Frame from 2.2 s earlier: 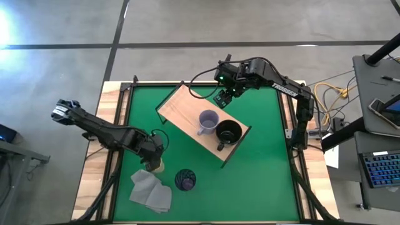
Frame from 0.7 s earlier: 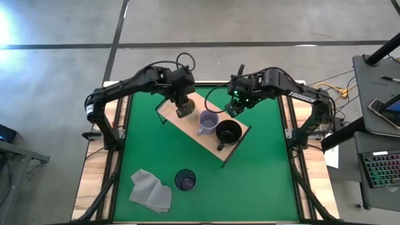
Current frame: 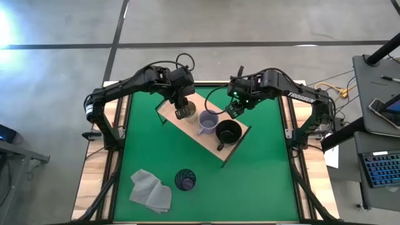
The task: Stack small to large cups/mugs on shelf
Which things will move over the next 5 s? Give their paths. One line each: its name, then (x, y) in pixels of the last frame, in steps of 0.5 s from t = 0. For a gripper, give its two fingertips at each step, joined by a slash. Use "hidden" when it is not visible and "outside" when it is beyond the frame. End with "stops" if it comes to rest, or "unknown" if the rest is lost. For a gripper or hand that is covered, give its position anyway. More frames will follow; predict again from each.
robot's left gripper: (187, 102)/(187, 103) (187, 101)/(188, 104) (191, 98)/(192, 101) (192, 94)/(193, 97) (188, 92)/(189, 95) (163, 112)/(165, 115) (161, 134)/(163, 136) (172, 148)/(174, 150) (176, 167)/(178, 169) (177, 170)/(179, 173) (179, 171)/(181, 174)
robot's right gripper: (235, 110)/(243, 105) (236, 109)/(243, 104) (236, 109)/(243, 104) (236, 109)/(244, 104) (236, 109)/(244, 104) (237, 108)/(244, 103) (239, 104)/(247, 100) (241, 106)/(248, 101) (249, 104)/(255, 99) (254, 111)/(261, 105) (254, 112)/(261, 107)

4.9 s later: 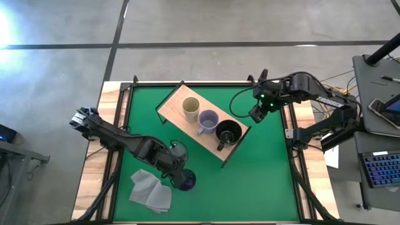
translucent purple tumbler: (185, 180) (185, 180) (176, 165) (164, 127) (163, 107) (168, 103) (172, 100) (172, 99) stops
robot's left gripper: (178, 171)/(180, 174) (180, 171)/(182, 174) (179, 165)/(179, 165) (157, 116)/(157, 116) (151, 91)/(151, 91) (165, 88)/(165, 88) stops

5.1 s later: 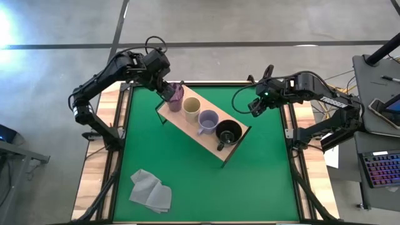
robot's left gripper: (165, 87)/(167, 89) (160, 85)/(163, 87) (155, 81)/(157, 83) (167, 95)/(168, 98) (166, 113)/(164, 117) (153, 118)/(151, 122) (144, 124)/(142, 127) (154, 132)/(153, 135) (157, 135)/(157, 138) (159, 137)/(159, 140) (161, 137)/(161, 139)
robot's right gripper: (253, 106)/(260, 101) (253, 106)/(261, 101) (247, 104)/(253, 98) (237, 112)/(236, 103) (232, 144)/(227, 134) (261, 123)/(256, 112) (270, 124)/(267, 114) (279, 128)/(275, 119) (278, 129)/(274, 119) (263, 133)/(260, 125) (257, 132)/(255, 126)

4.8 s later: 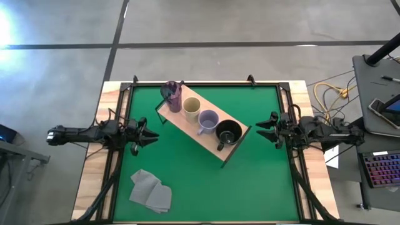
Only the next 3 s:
robot's right gripper: (257, 132)/(255, 126) (256, 137)/(254, 131) (256, 145)/(253, 138) stops

